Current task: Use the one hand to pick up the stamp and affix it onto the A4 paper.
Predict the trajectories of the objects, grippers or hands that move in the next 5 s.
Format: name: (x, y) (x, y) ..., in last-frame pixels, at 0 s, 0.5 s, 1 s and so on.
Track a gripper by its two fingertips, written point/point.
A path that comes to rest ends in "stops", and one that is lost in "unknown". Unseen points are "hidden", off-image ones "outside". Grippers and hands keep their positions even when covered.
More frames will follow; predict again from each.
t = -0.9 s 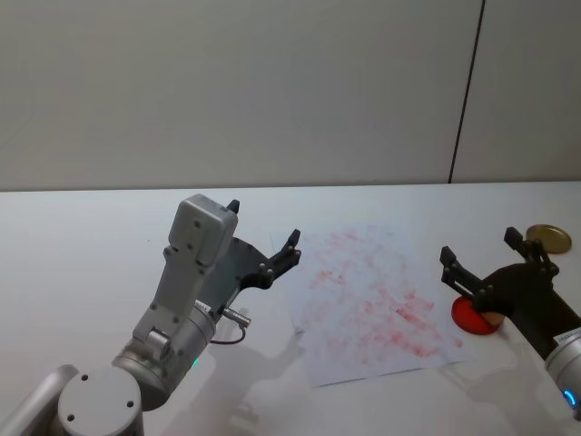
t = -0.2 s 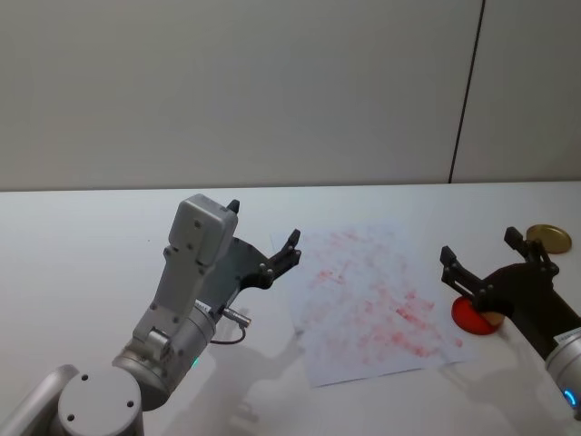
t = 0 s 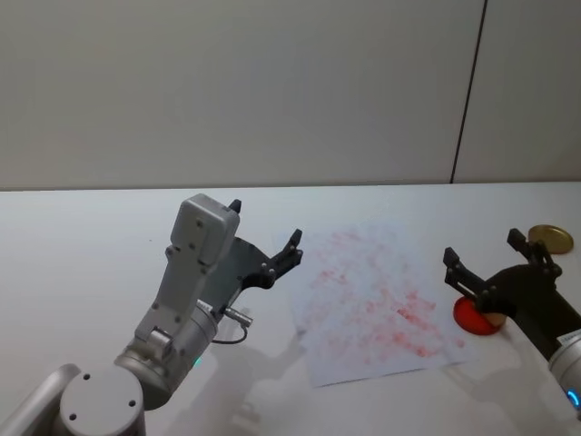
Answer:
wooden block stamp: (492, 304) (492, 304) (492, 304) (492, 304) (492, 304) (491, 303) (480, 293) (441, 285) (395, 293) (376, 316) (366, 332)
robot's right gripper: (441, 265)/(498, 246) (453, 280)/(507, 261) (461, 294)/(511, 275) (461, 310)/(509, 290) (464, 317)/(504, 300) (477, 318)/(496, 310) (479, 309)/(489, 304) (435, 297)/(445, 291) (387, 309)/(397, 302) (366, 333)/(375, 326) (362, 347)/(370, 339)

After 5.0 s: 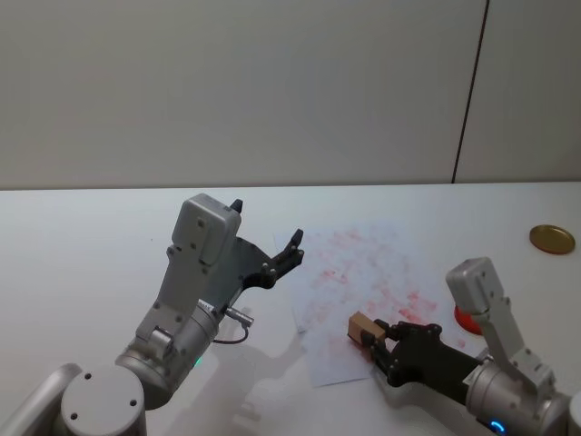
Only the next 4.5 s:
wooden block stamp: (366, 332) (366, 337) (373, 321) (384, 292) (422, 283) (463, 283) (477, 292) (477, 298) stops
robot's right gripper: (362, 347)/(370, 339) (362, 355)/(370, 347) (363, 360)/(371, 352) (376, 313)/(385, 306) (420, 287)/(430, 281) (459, 301)/(469, 295) (470, 308)/(480, 302) (469, 315)/(479, 309) (464, 318)/(478, 311) (452, 307)/(489, 287)

